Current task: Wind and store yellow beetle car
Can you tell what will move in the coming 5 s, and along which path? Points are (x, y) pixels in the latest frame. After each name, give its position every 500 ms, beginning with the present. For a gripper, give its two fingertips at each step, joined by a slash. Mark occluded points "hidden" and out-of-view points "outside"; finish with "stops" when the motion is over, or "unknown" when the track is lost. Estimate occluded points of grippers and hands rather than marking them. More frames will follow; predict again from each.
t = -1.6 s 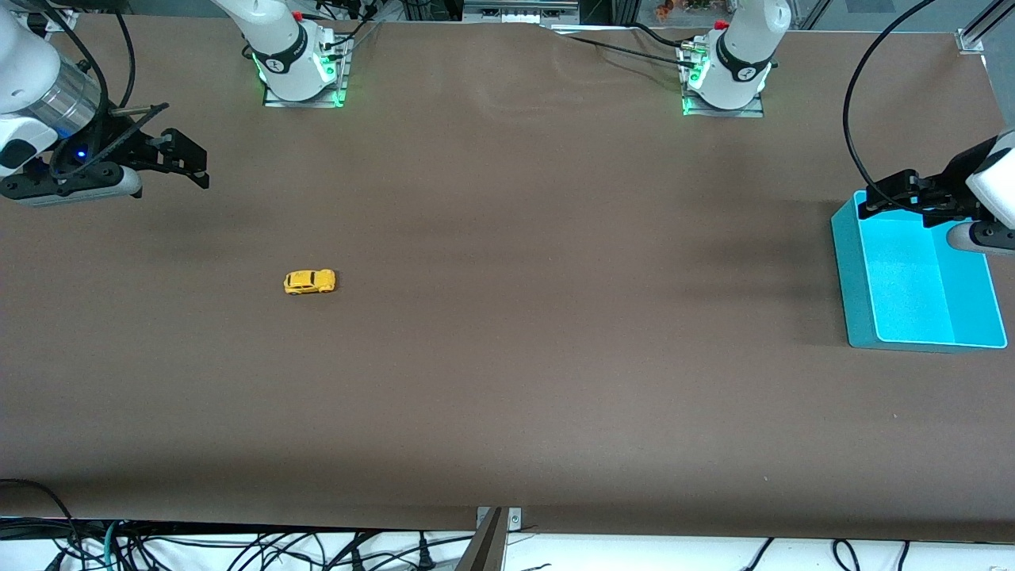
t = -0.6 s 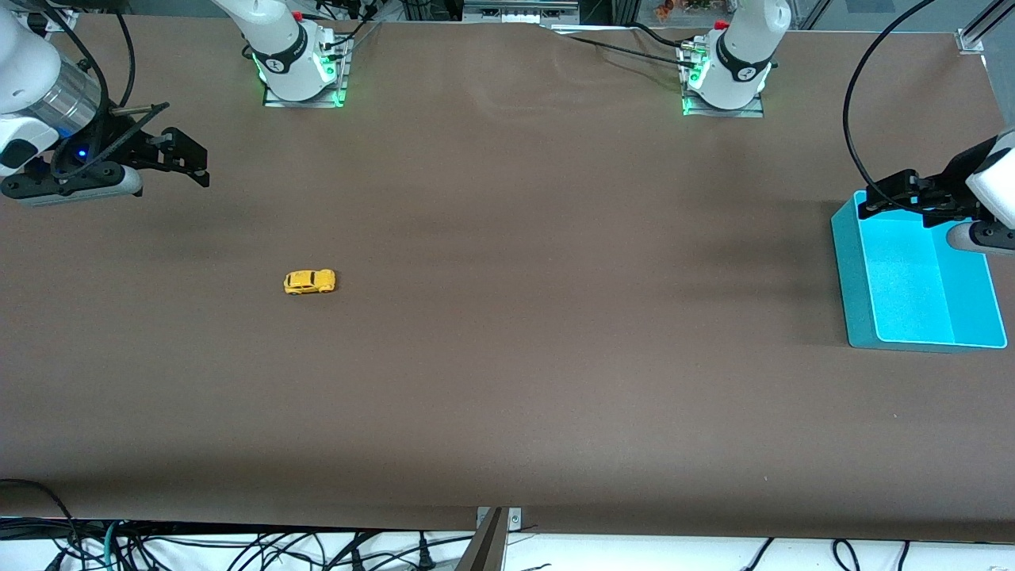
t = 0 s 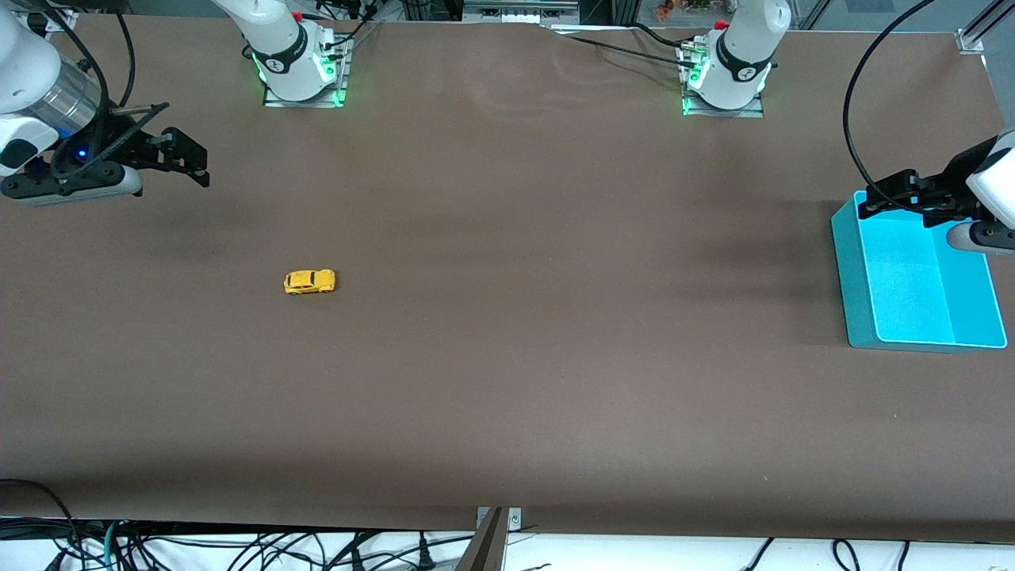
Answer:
robot's right gripper: (143, 191)/(204, 182) (143, 191)/(204, 182) (143, 191)/(204, 182) (151, 194)/(210, 185) (199, 235)/(251, 223) (240, 245)/(285, 229) (274, 264)/(303, 230) (293, 289)/(304, 250) (300, 296)/(307, 258) (306, 290)/(310, 271) (312, 290)/(313, 272)

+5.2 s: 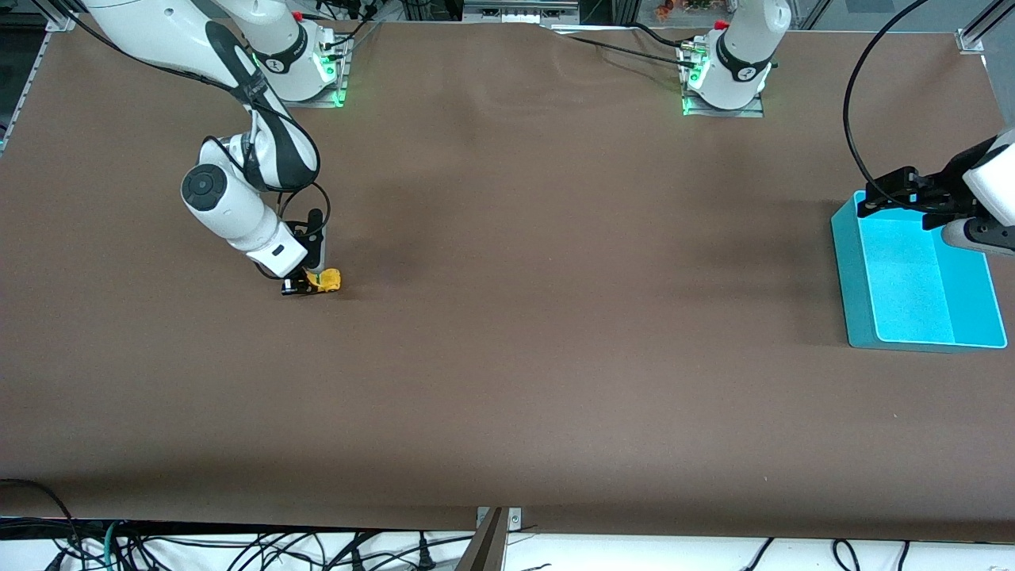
yellow toy beetle car: (316, 281) (307, 283) (282, 286) (249, 289) (226, 290) (242, 289) (277, 287) (404, 280) (583, 272) (730, 262) hidden
robot's left gripper: (862, 210)/(922, 222) (863, 211)/(922, 222) (856, 215)/(915, 226) (854, 215)/(912, 227) (852, 218)/(909, 229) (848, 218)/(902, 240) (838, 218)/(885, 251) (827, 223)/(863, 265) (810, 244)/(833, 291) (789, 252)/(802, 298) (778, 254)/(786, 296)
robot's right gripper: (312, 290)/(313, 273) (305, 291)/(307, 274) (283, 294)/(284, 277) (241, 298)/(243, 281) (217, 298)/(221, 281) (226, 298)/(230, 276) (237, 310)/(238, 282) (232, 319)/(230, 284) (180, 333)/(184, 288) (135, 292)/(162, 244) (116, 266)/(165, 223)

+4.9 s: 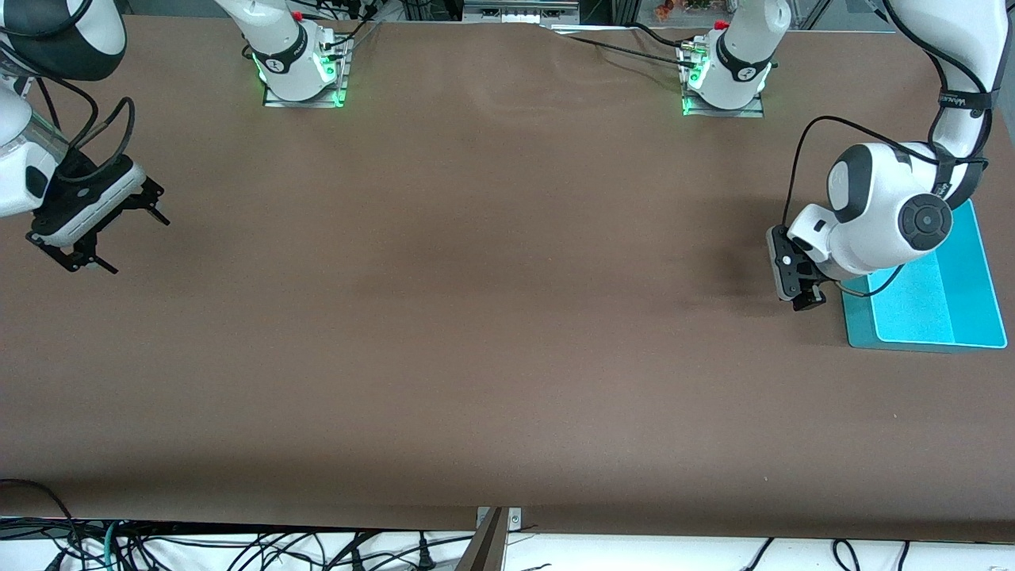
yellow toy beetle car: hidden hidden (812, 255) (812, 255) (812, 255) (812, 255) (808, 258) (808, 270) (874, 268) (911, 271) (911, 276)
robot's left gripper: (776, 254)/(785, 296) (806, 252)/(814, 292) (813, 248)/(821, 287) (806, 239)/(813, 277) (805, 237)/(811, 273) (811, 243)/(816, 267) (806, 251)/(809, 268) (809, 260)/(812, 281) (886, 255)/(891, 278) (931, 254)/(935, 276) (910, 278)/(912, 299)
robot's right gripper: (116, 269)/(162, 225) (123, 228)/(181, 205) (124, 200)/(183, 188) (126, 201)/(184, 190) (126, 207)/(184, 196) stops

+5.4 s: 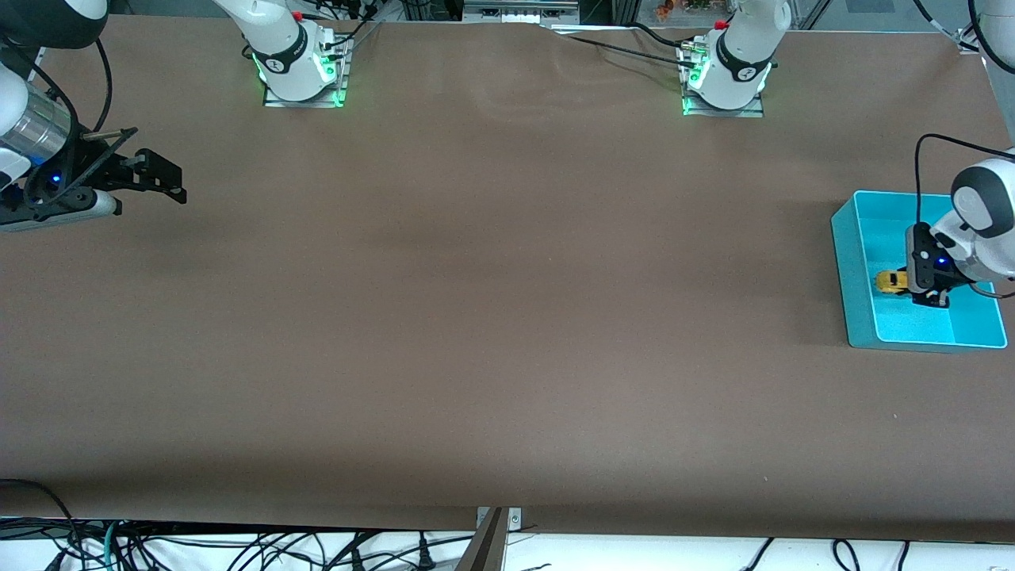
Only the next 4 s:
robot's left gripper: (904, 274)/(905, 294) (882, 268)/(884, 286) (892, 259)/(896, 292) (915, 233)/(927, 276) (870, 212)/(899, 256) (820, 206)/(873, 233) (806, 210)/(865, 220) (818, 213)/(879, 221) (820, 214)/(883, 221)

